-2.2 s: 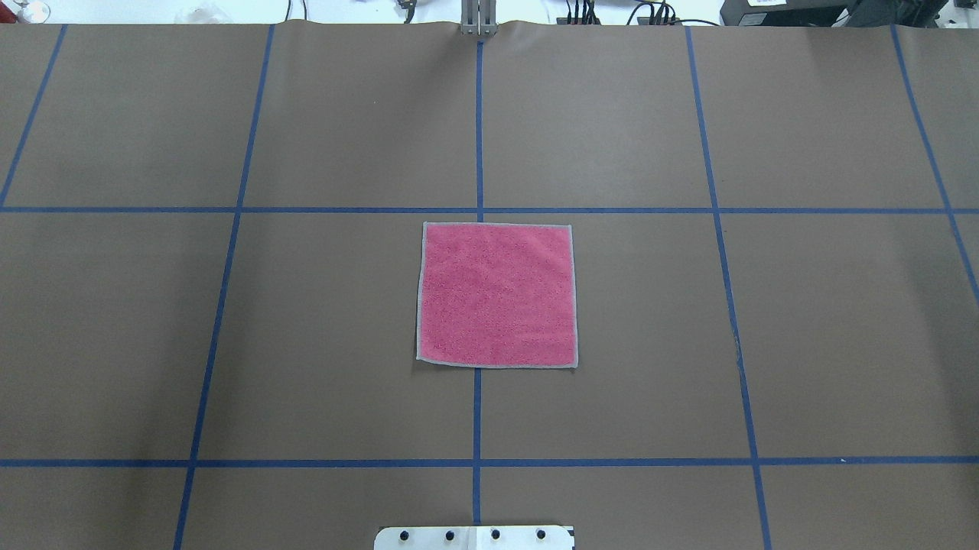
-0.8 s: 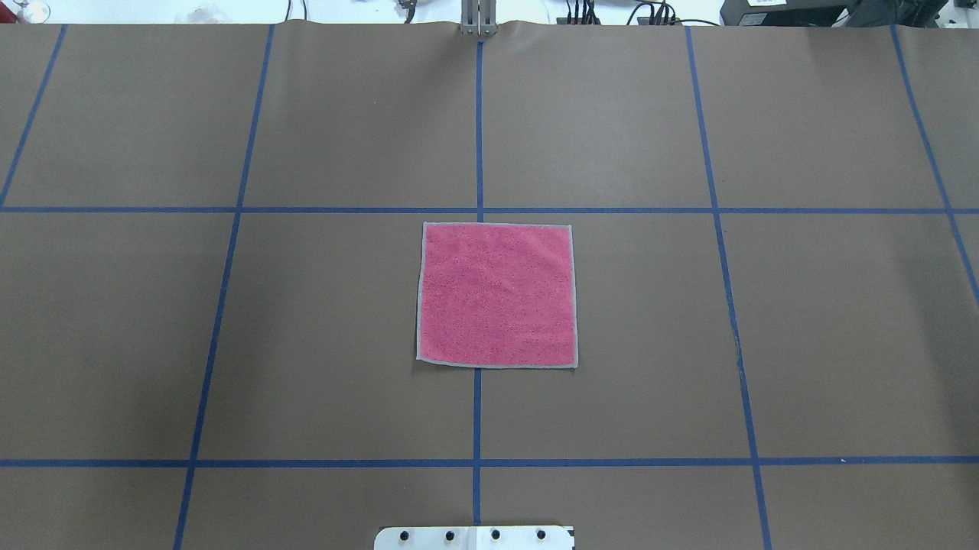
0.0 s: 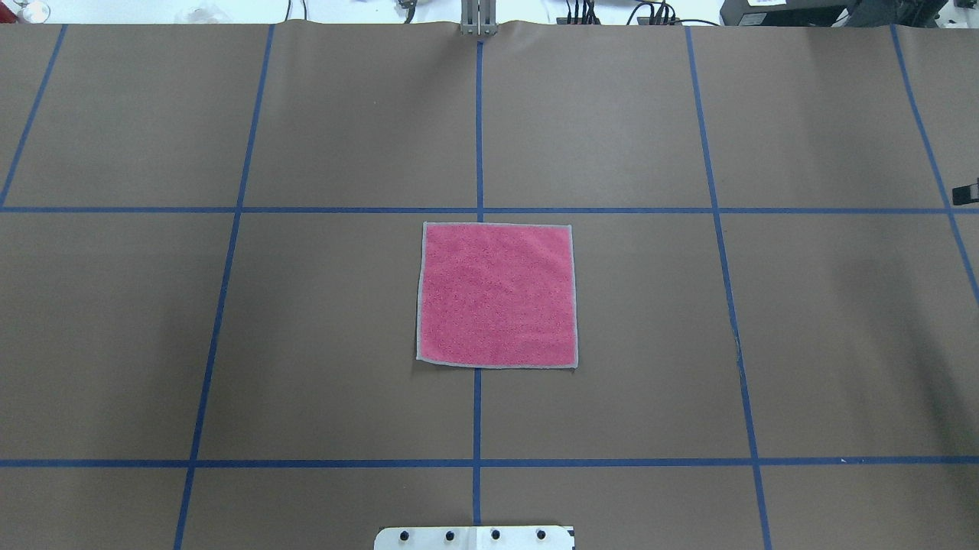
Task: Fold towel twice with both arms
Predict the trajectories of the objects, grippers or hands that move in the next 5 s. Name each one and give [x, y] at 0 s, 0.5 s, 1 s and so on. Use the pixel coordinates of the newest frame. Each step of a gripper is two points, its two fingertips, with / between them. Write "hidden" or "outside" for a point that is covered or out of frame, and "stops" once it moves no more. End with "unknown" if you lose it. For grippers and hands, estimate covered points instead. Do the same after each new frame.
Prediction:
robot's left gripper: outside [54, 191]/[102, 194] [287, 268]/[333, 250] [303, 277]/[349, 258] [308, 282]/[353, 263] [359, 318]/[404, 297] [392, 351]/[435, 324] [409, 350]/[443, 326] [415, 348]/[439, 331] [425, 348]/[436, 340] [427, 356]/[437, 350]
robot's right gripper: [956, 197]/outside [853, 209]/[905, 225] [685, 250]/[730, 281] [674, 255]/[718, 286] [668, 259]/[712, 292] [605, 275]/[641, 312] [583, 288]/[614, 330] stops

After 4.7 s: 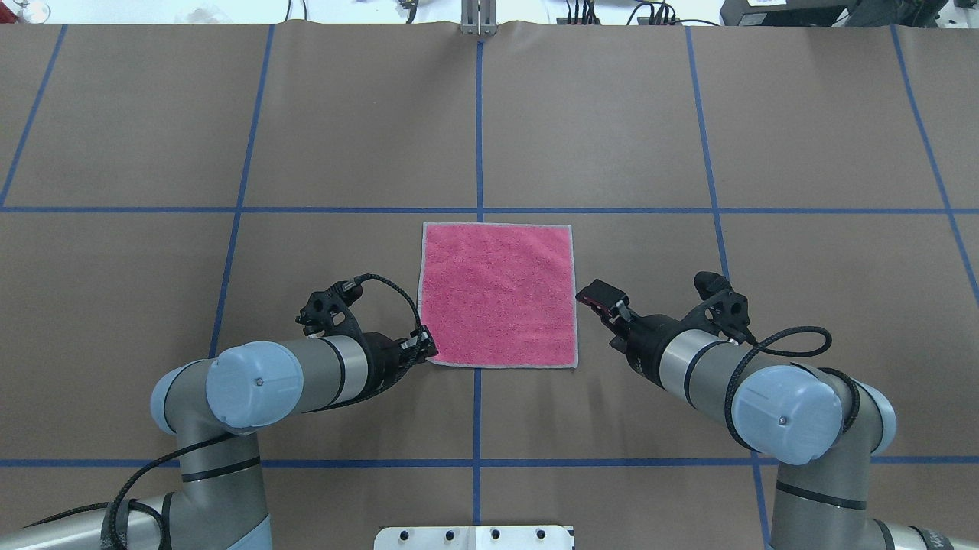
pink and grey towel: [497, 295] [497, 295] [497, 295] [497, 295] [497, 295] [497, 295] [497, 293] [501, 308] [503, 317] [503, 308] [503, 303]
robot's left gripper: [427, 353]/[436, 347] [430, 355]/[436, 351] [432, 351]/[433, 351] [432, 350]/[433, 350] [432, 350]/[432, 349] [431, 348]/[432, 348] [434, 346]/[434, 345] [431, 344]/[432, 344] [430, 355]/[431, 355] [431, 338]/[432, 338] [436, 305]/[437, 304]
robot's right gripper: [582, 294]/[613, 337] [583, 297]/[615, 339] [577, 317]/[607, 354] [562, 337]/[584, 365] [557, 342]/[577, 368] [560, 347]/[568, 358] [565, 348]/[565, 348] [578, 355]/[578, 355] [582, 357]/[582, 357] [575, 312]/[575, 312] [577, 288]/[577, 288]

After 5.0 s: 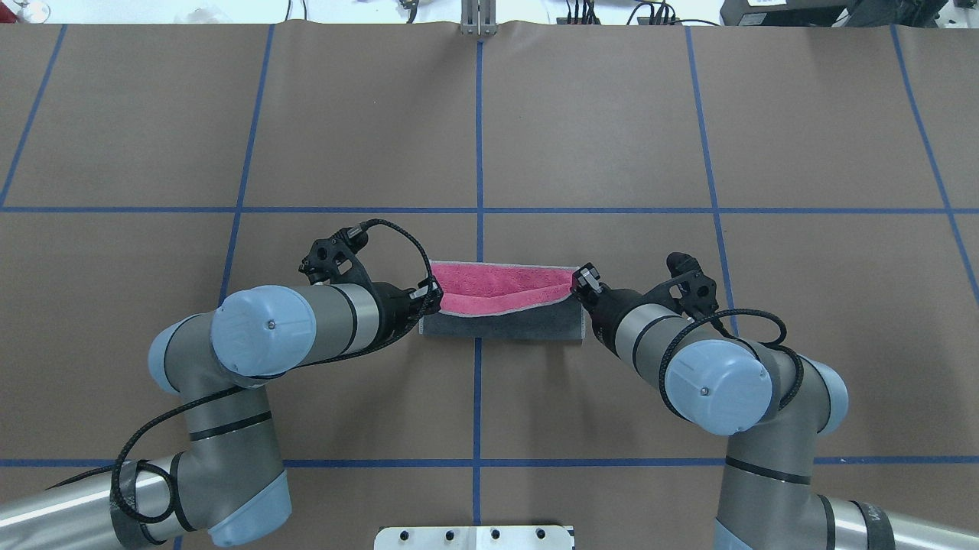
robot's left gripper: [436, 304]/[436, 304] [434, 294]/[435, 294] [432, 289]/[433, 289] [441, 284]/[441, 284] [437, 276]/[437, 275] [418, 272]/[440, 258] [405, 273]/[448, 248] [405, 289]/[452, 265] [411, 310]/[458, 286] [418, 323]/[459, 301] [422, 325]/[456, 307]
robot's right gripper: [576, 288]/[577, 288] [572, 282]/[572, 282] [579, 274]/[579, 275] [572, 273]/[573, 273] [572, 271]/[572, 272] [573, 247]/[586, 266] [571, 220]/[606, 260] [604, 212]/[655, 238] [667, 197]/[728, 205] [678, 195]/[740, 198] [678, 194]/[740, 198]

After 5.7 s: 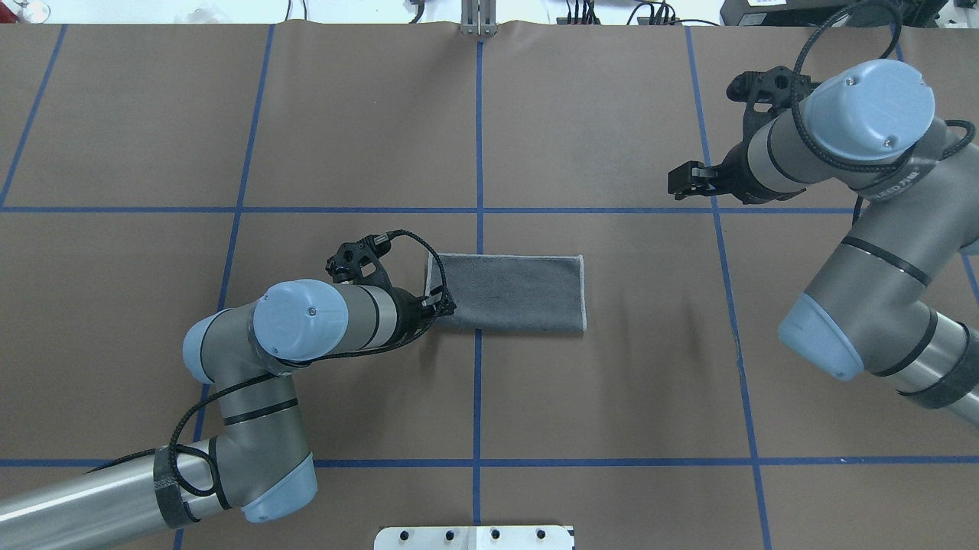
pink and grey towel: [503, 293] [503, 293] [503, 293] [503, 293] [463, 296] [445, 294] [458, 298] [475, 296] [485, 297] stops
robot's left gripper: [426, 321]/[451, 308] [420, 323]/[442, 311] [425, 321]/[439, 314] [428, 315]/[432, 314] [385, 305]/[385, 305] [372, 294]/[372, 293] [427, 299]/[427, 299] [480, 295]/[480, 295] [509, 296]/[510, 296] [515, 305]/[516, 304] [512, 308]/[539, 300]

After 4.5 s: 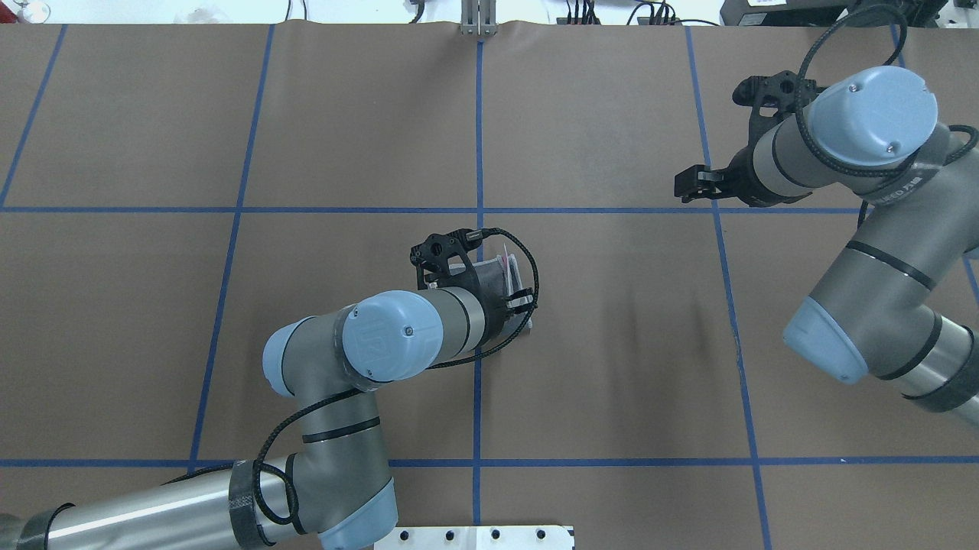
robot's left gripper: [515, 304]/[516, 304] [512, 308]/[537, 300] [496, 303]/[550, 287] [420, 283]/[477, 279] [252, 246]/[307, 257] [49, 196]/[101, 219] outside outside outside outside outside
robot's right gripper: [686, 197]/[747, 200] [686, 197]/[747, 200] [688, 195]/[749, 198] [754, 187]/[817, 185] [922, 199]/outside outside outside stops

